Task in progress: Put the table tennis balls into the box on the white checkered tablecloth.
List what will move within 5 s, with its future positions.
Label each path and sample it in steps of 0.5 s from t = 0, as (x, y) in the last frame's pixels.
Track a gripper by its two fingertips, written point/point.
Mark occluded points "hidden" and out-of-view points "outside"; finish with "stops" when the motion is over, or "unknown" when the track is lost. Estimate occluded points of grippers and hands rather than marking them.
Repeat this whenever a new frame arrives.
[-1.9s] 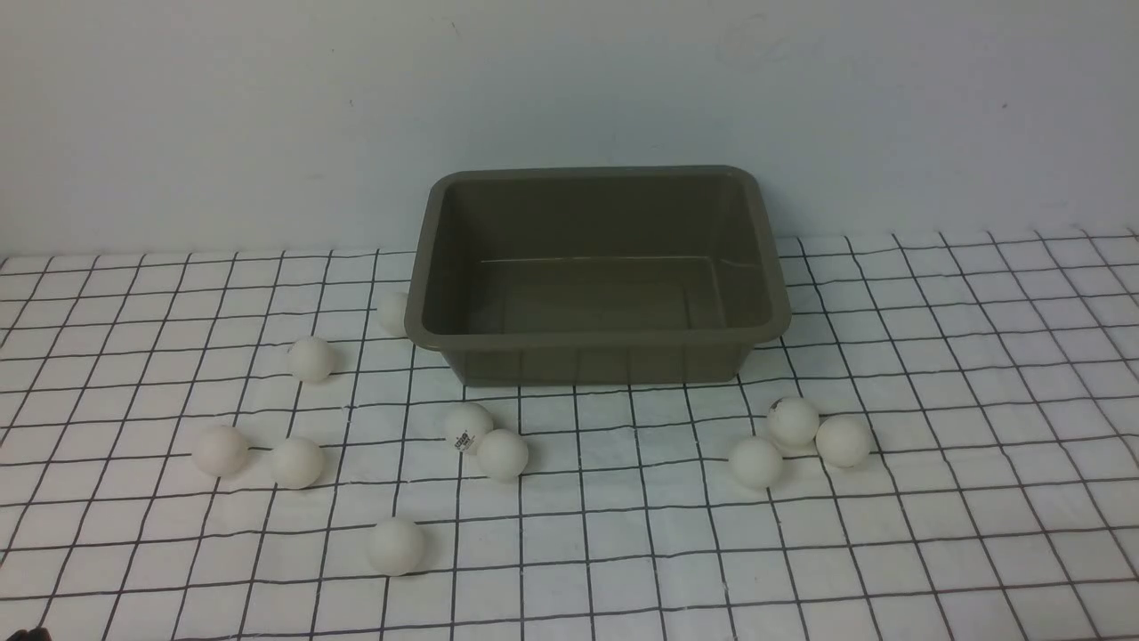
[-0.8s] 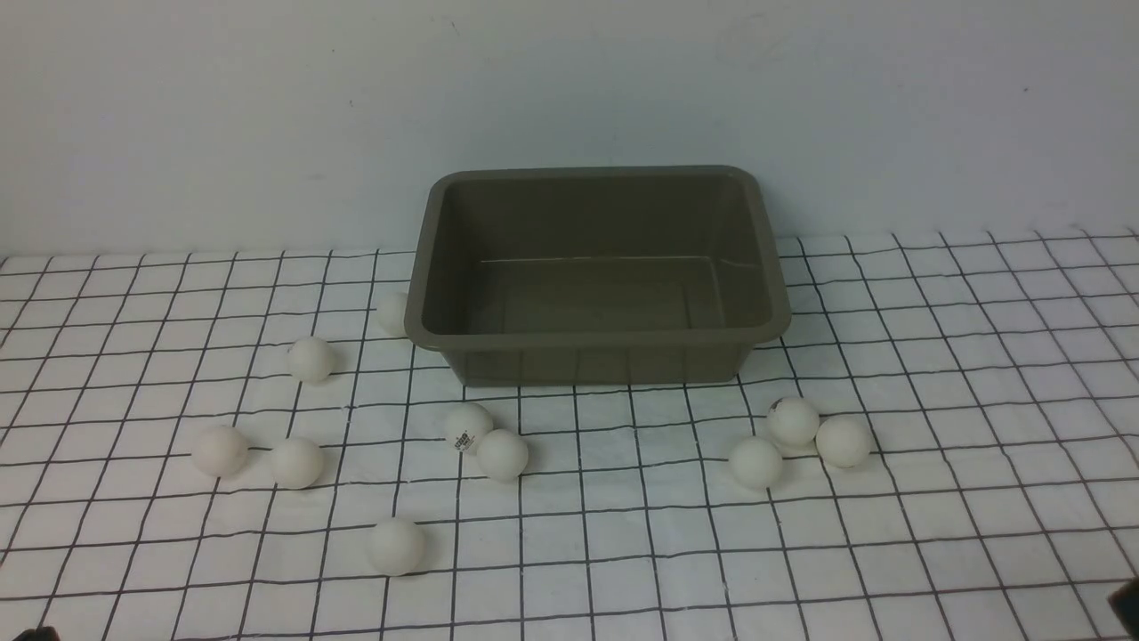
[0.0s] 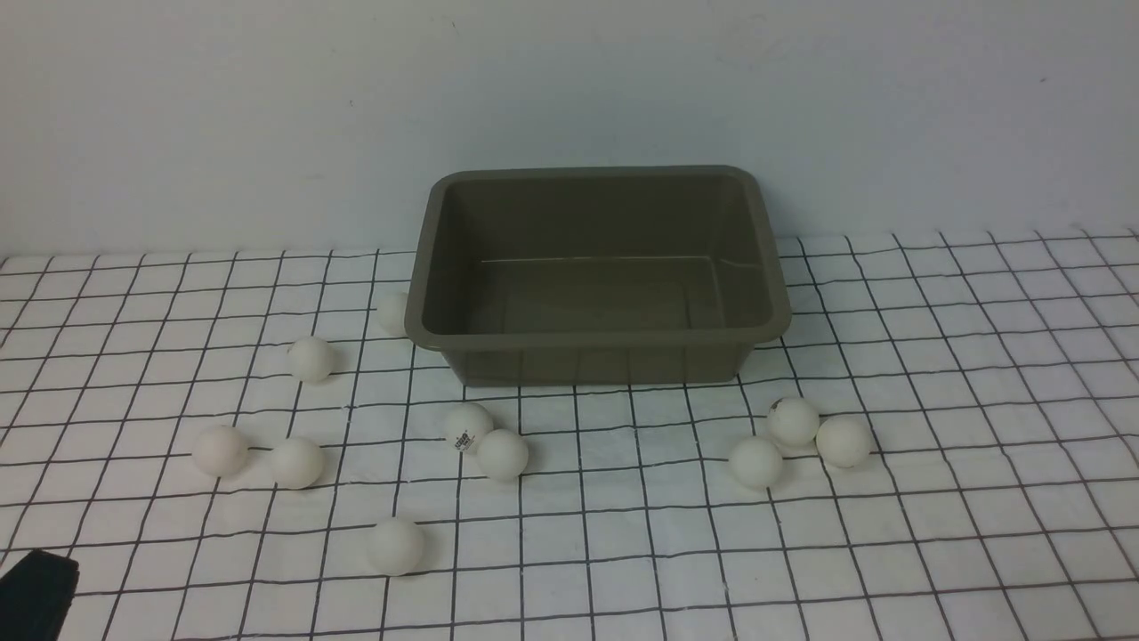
white table tennis ball: (844, 440) (844, 440) (844, 440) (844, 440) (844, 440) (844, 440) hidden (853, 437) (879, 406) (792, 348) (704, 289)
robot's left gripper: (61, 569)/(61, 569) (17, 546)/(17, 546) (116, 441)/(116, 441) (81, 488)/(81, 488) (104, 504)/(104, 504) (104, 513)/(104, 513) stops
robot's right gripper: outside outside (1085, 353)/(1086, 352) (1013, 422)/(1014, 422) (893, 364)/(905, 357) (855, 429)/(908, 376) (822, 451)/(870, 401) (812, 461)/(856, 417) (842, 444)/(875, 416) (791, 197)/(834, 174) (664, 277)/(700, 263)

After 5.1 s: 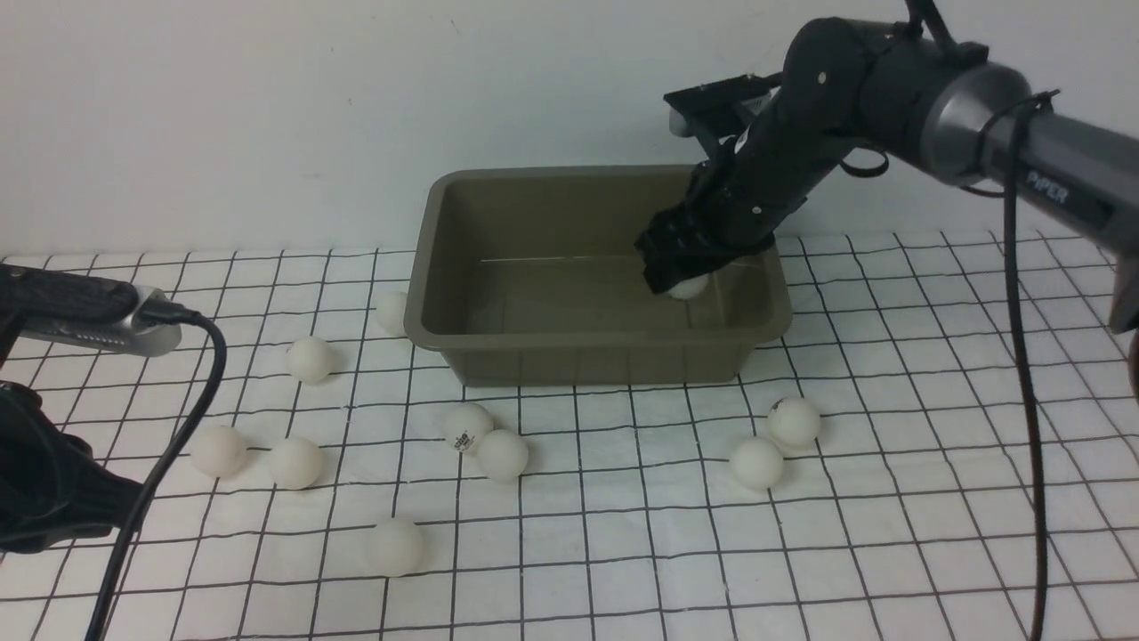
white table tennis ball: (687, 278) (648, 347) (618, 344) (610, 344) (625, 344) (629, 344) stops
white table tennis ball: (792, 422) (792, 422) (792, 422) (792, 422) (792, 422) (793, 423) (795, 423) (804, 423) (898, 331) hidden hidden
robot's right gripper: (651, 280)/(690, 267) (701, 116)/(771, 96) (819, 198)/(898, 167) (807, 400)/(873, 375) (780, 407)/(844, 389) (769, 397)/(832, 381) (763, 416)/(820, 402) (770, 424)/(813, 413) (869, 372)/(916, 351) (823, 213)/(874, 192) (697, 277)/(741, 258)

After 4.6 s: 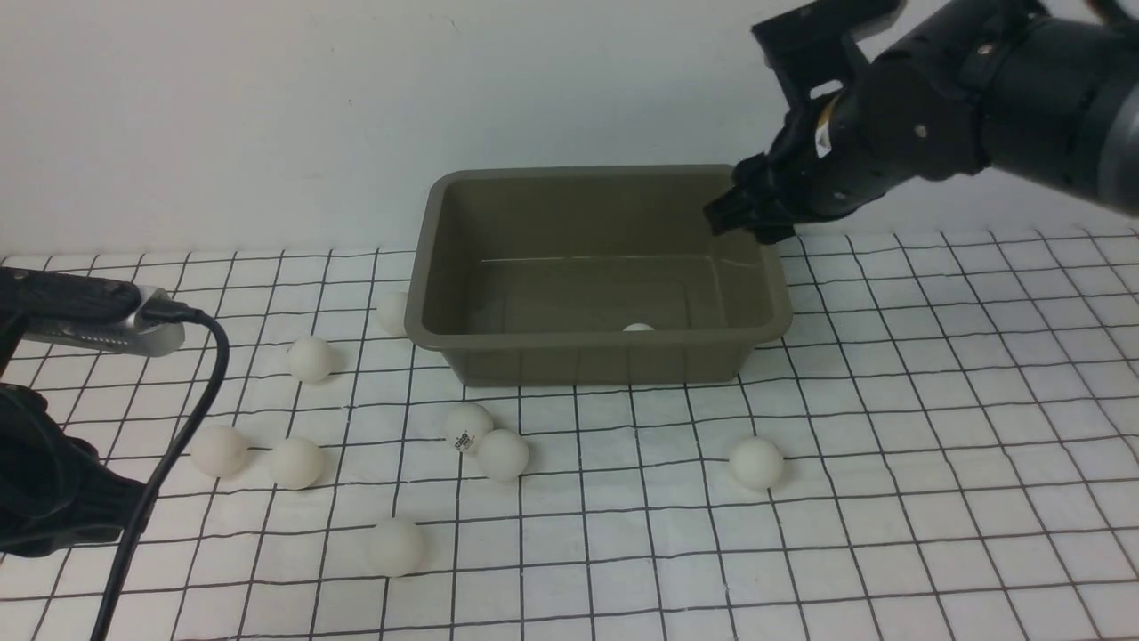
white table tennis ball: (755, 463) (755, 463) (755, 463) (755, 463) (755, 463) (755, 463) (774, 411) (801, 322) (707, 251) (665, 268) (654, 301)
robot's left gripper: (111, 520)/(111, 520) (111, 519)/(111, 519) (111, 519)/(111, 519) (111, 519)/(111, 519) (126, 517)/(126, 517) (129, 516)/(129, 516) (129, 516)/(129, 516) (130, 514)/(130, 514) (130, 511)/(130, 511) (136, 510)/(136, 510) (277, 459)/(300, 469)
robot's right gripper: (780, 208)/(829, 188) (689, 288)/(731, 269) (681, 270)/(741, 244) (775, 336)/(848, 309) (724, 435)/(786, 412) (721, 451)/(780, 426) (744, 475)/(785, 456) (773, 356)/(820, 334) (654, 227)/(695, 207) (634, 262)/(679, 236) outside

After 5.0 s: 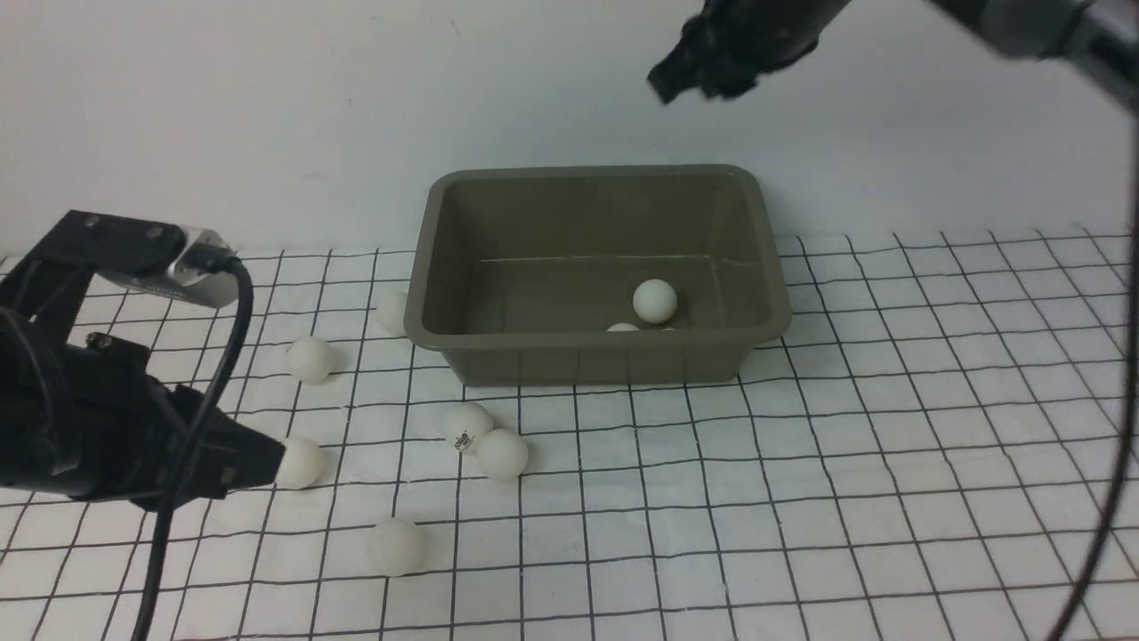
white table tennis ball: (397, 545) (397, 545) (397, 545) (397, 545) hidden hidden hidden hidden (562, 256) (569, 258) (578, 261)
robot's left gripper: (270, 458)/(291, 467) (353, 488)/(393, 515) (339, 498)/(384, 530) (377, 510)/(428, 552) (397, 539)/(437, 566) (394, 477)/(430, 498) (445, 271)/(479, 294) (516, 271)/(541, 306) (440, 217)/(483, 266) (224, 213)/(279, 231) (275, 334)/(321, 347)
robot's right gripper: (744, 26)/(758, 16) outside outside outside outside outside outside outside outside outside outside

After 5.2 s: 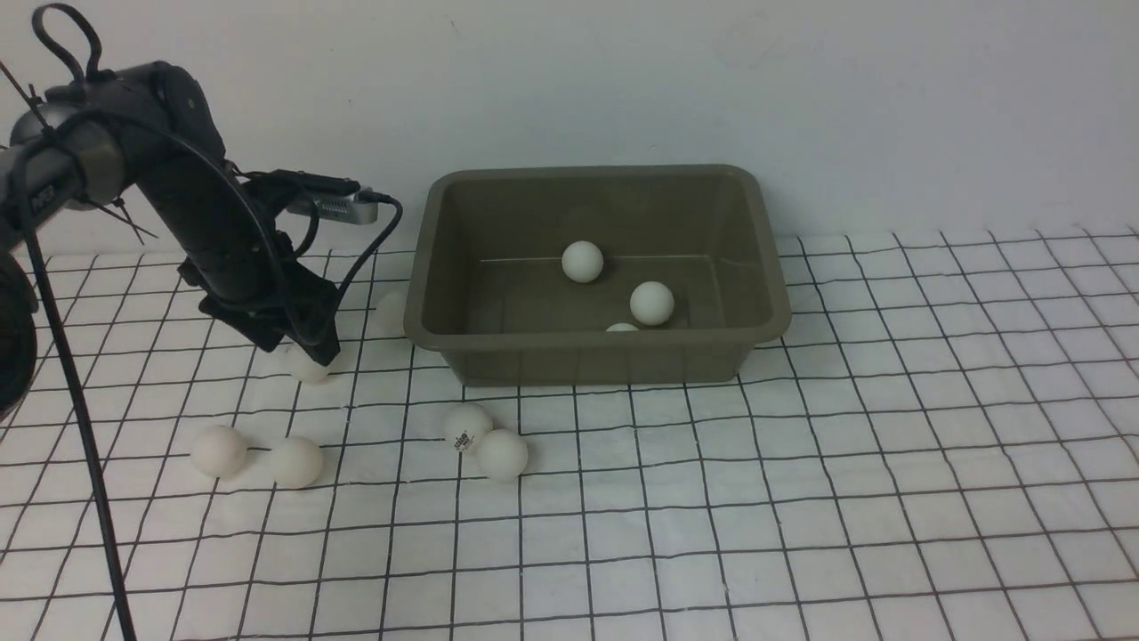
white table tennis ball: (311, 360) (307, 360) (359, 299) (482, 200) (539, 301) (545, 320) (551, 338) (547, 345) stops
white table tennis ball: (221, 450) (221, 450) (221, 450) (221, 450) hidden hidden (221, 450) (221, 450) (221, 419) (223, 341) (224, 263)
robot's left gripper: (285, 353)/(330, 365) (298, 352)/(333, 361) (275, 295)/(311, 303) (475, 177)/(510, 198) (532, 278)/(568, 309) (450, 66)/(475, 84) (218, 226)/(222, 228) (156, 419)/(200, 429) (177, 428)/(237, 441) (197, 445)/(253, 458) (183, 369)/(226, 378)

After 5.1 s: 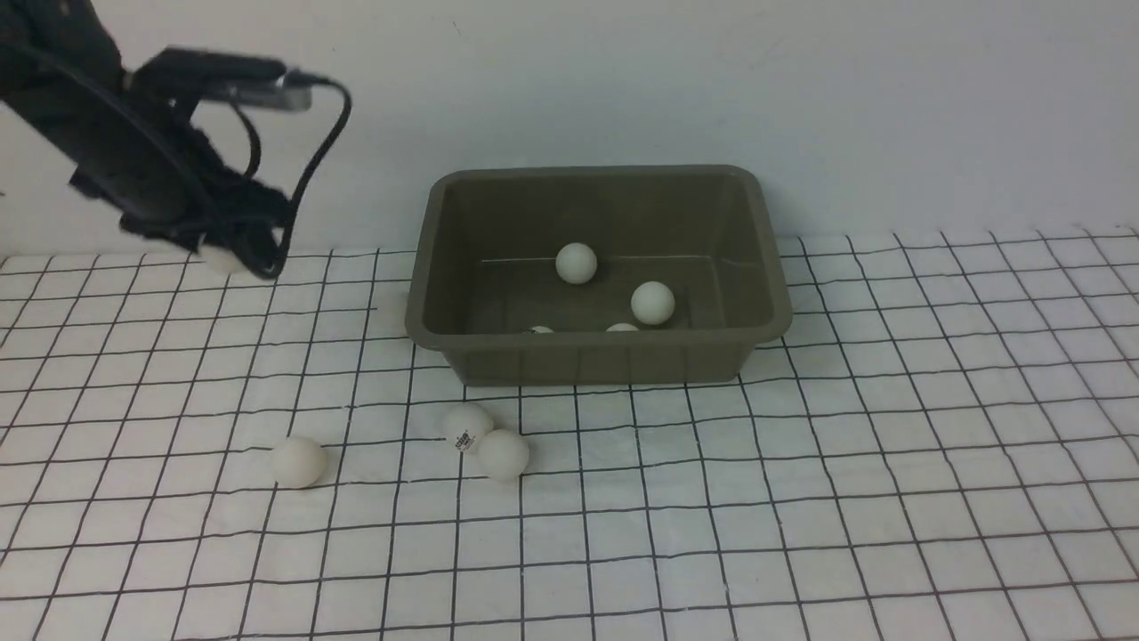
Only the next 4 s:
white table tennis ball: (224, 247) (333, 259) (442, 271) (487, 265) stops
robot's left gripper: (207, 281)/(251, 289) (482, 228)/(517, 245) (513, 248)/(548, 272) (305, 218)/(350, 236) (244, 416)/(290, 432) (247, 423)/(292, 439) (287, 455)/(327, 469) (284, 391)/(319, 403) (413, 145)/(448, 165)

